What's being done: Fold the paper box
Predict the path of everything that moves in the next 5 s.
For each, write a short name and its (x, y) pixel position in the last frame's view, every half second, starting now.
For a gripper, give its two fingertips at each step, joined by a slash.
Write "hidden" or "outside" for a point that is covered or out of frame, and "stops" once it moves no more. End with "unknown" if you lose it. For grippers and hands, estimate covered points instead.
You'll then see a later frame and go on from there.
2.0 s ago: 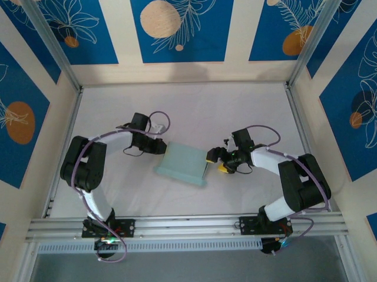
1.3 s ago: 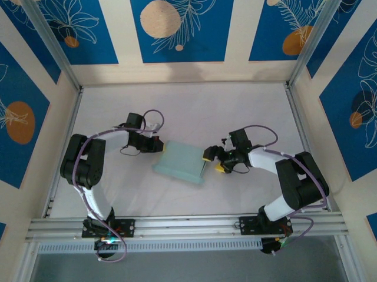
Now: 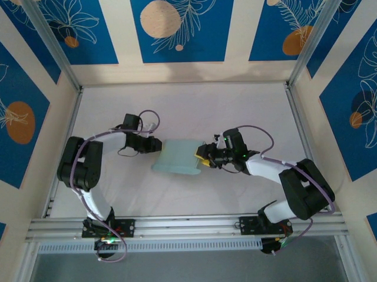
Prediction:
mint green paper box: (179, 157) (184, 153) (189, 149) (192, 146) (193, 143) (193, 142) (194, 147) (192, 159) (191, 170) stops
robot's left gripper: (160, 149)/(163, 148) (154, 138)/(161, 140) (173, 150)/(179, 168) (183, 143)/(185, 155) (185, 143)/(186, 148) (184, 141)/(185, 147) (179, 148)/(178, 155) (181, 165)/(180, 172) (185, 168)/(184, 175) stops
robot's right gripper: (195, 154)/(199, 159) (200, 155)/(203, 158) (210, 148)/(212, 153) (211, 145)/(213, 151) (212, 143)/(214, 149) (215, 142)/(219, 155) (232, 143)/(242, 146) (221, 158)/(227, 152) (219, 168)/(223, 162) (218, 168)/(221, 164) (220, 166)/(220, 166)

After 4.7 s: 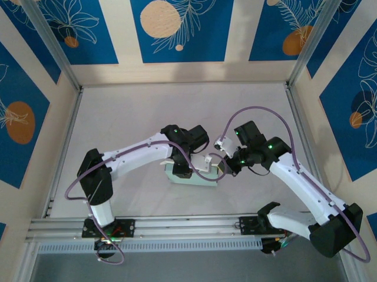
mint green paper box: (191, 173) (194, 169) (196, 165) (194, 161) (192, 157) (190, 154) (189, 152) (187, 149) stops
robot's left gripper: (187, 168)/(186, 174) (189, 163)/(188, 175) (176, 143)/(180, 156) (159, 145)/(167, 154) (163, 128)/(169, 139) (167, 125)/(171, 134) (160, 122)/(165, 130) (157, 136)/(161, 144) (157, 143)/(161, 150) (161, 146)/(162, 149) (161, 147)/(161, 147)
robot's right gripper: (219, 167)/(221, 165) (220, 165)/(220, 165) (222, 158)/(223, 158) (221, 158)/(222, 158) (219, 157)/(219, 157) (217, 146)/(217, 146) (214, 136)/(214, 136) stops

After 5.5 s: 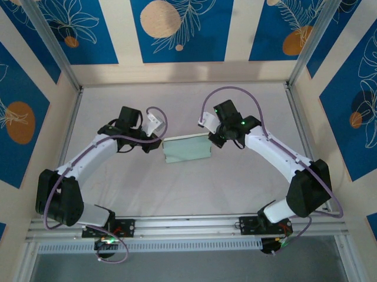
robot's left gripper: (162, 142)/(162, 142) (162, 137)/(162, 137) (164, 136)/(164, 136) (166, 136)/(166, 136) (167, 135)/(167, 135) (167, 136)/(167, 136) (169, 139)/(169, 139) (169, 139)/(169, 139) (164, 141)/(171, 143) (161, 136)/(171, 138) (164, 138)/(174, 137)
robot's right gripper: (212, 134)/(212, 134) (210, 135)/(210, 135) (212, 137)/(212, 137) (213, 136)/(213, 136) (214, 138)/(214, 138) (213, 137)/(214, 137) (216, 141)/(217, 141) stops

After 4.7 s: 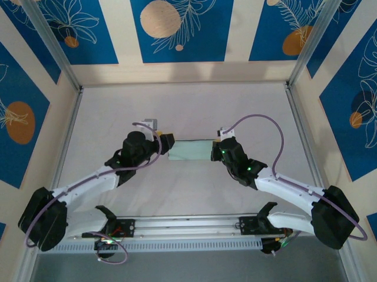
robot's left gripper: (163, 133)/(173, 134) (165, 139)/(174, 138) (166, 140)/(173, 139) (166, 138)/(173, 138) (166, 138)/(173, 137) (167, 138)/(174, 137) (165, 139)/(173, 139) (157, 134)/(166, 133) (165, 140)/(169, 139) (166, 140)/(169, 140) (169, 142)/(172, 141)
robot's right gripper: (216, 142)/(216, 142) (217, 142)/(217, 142) (216, 142)/(217, 142) (215, 146)/(226, 145) (215, 143)/(226, 142) (214, 140)/(222, 143) (214, 141)/(219, 144) (214, 141)/(220, 144) (214, 141)/(219, 143) (213, 141)/(218, 143) (211, 141)/(216, 143)

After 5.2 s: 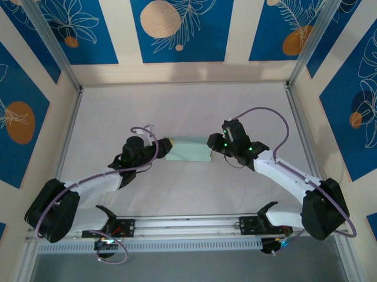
robot's left gripper: (170, 142)/(173, 141) (157, 132)/(164, 132) (161, 137)/(169, 136) (163, 137)/(170, 135) (161, 138)/(168, 136) (164, 139)/(169, 137) (165, 139)/(170, 137) (166, 139)/(168, 138) (164, 142)/(169, 140) (160, 139)/(166, 137) (163, 138)/(167, 136)

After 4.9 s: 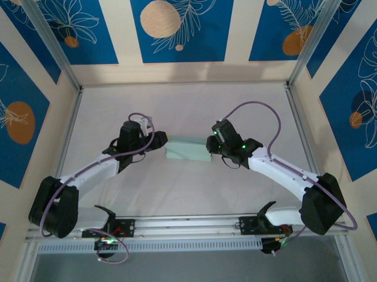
robot's left gripper: (162, 138)/(167, 136) (165, 142)/(168, 141) (165, 144)/(167, 143) (167, 144)/(171, 143) (160, 138)/(166, 135) (164, 142)/(169, 139) (166, 140)/(169, 138) (167, 143)/(169, 141) (167, 144)/(168, 143) (166, 147)/(169, 146) (156, 148)/(163, 145)

